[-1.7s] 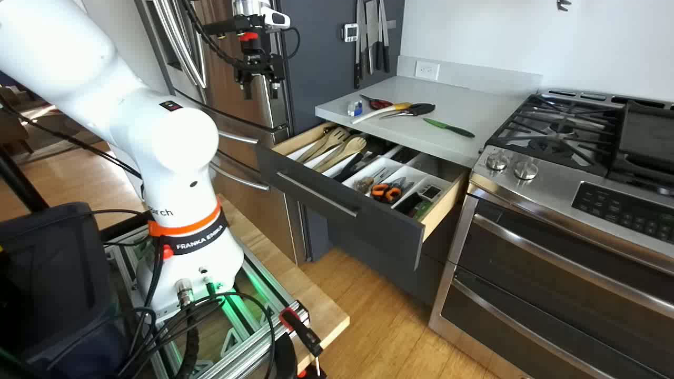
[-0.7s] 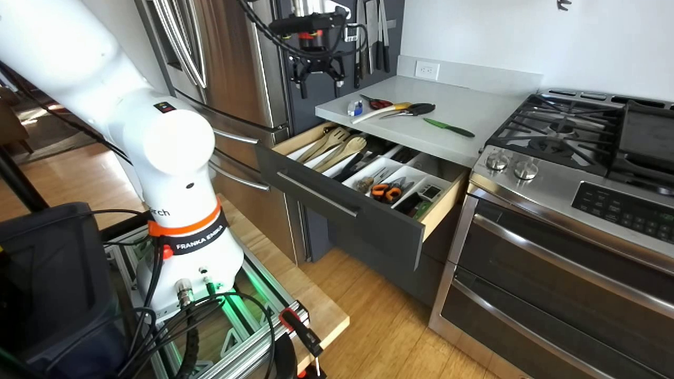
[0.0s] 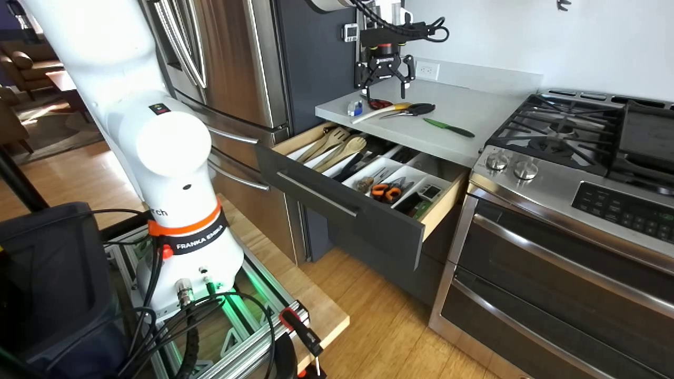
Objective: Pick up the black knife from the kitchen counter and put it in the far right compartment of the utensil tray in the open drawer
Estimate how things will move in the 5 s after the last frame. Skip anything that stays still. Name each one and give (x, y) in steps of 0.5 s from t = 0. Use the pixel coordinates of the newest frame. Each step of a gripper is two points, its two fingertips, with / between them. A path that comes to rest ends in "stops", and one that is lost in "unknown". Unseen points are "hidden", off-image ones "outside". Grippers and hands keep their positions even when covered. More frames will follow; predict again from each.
gripper: (402, 98)/(370, 103) (405, 98)/(373, 103) (425, 94)/(393, 99) (456, 95)/(428, 103) (456, 102)/(430, 109) (456, 103)/(430, 110) (456, 115)/(434, 123) (463, 119)/(442, 128) (462, 124)/(445, 132) (457, 130)/(449, 133) (458, 133)/(453, 135)

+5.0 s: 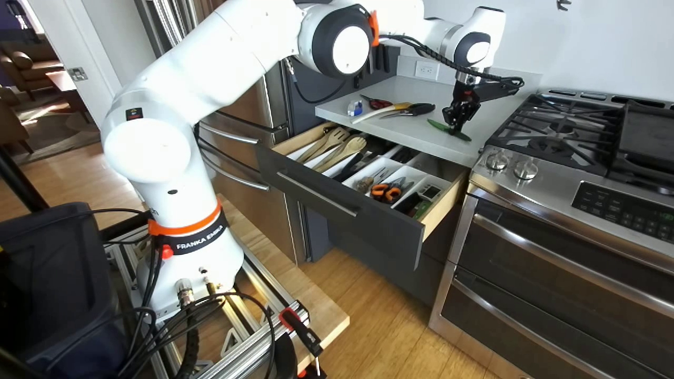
black-handled knife with green blade: (450, 130) (454, 114) (448, 113) (440, 114) (429, 135) (414, 144) (401, 156) (403, 181) (410, 198) (413, 204) (413, 206)
gripper: (458, 133)/(453, 135) (461, 119)/(455, 120) (456, 107)/(449, 108) (444, 122)/(436, 121) (433, 139)/(426, 138) (407, 153)/(400, 150) (407, 152)/(400, 150) (407, 182)/(400, 179) (417, 198)/(410, 195) (417, 205)/(411, 202) (424, 208)/(416, 205)

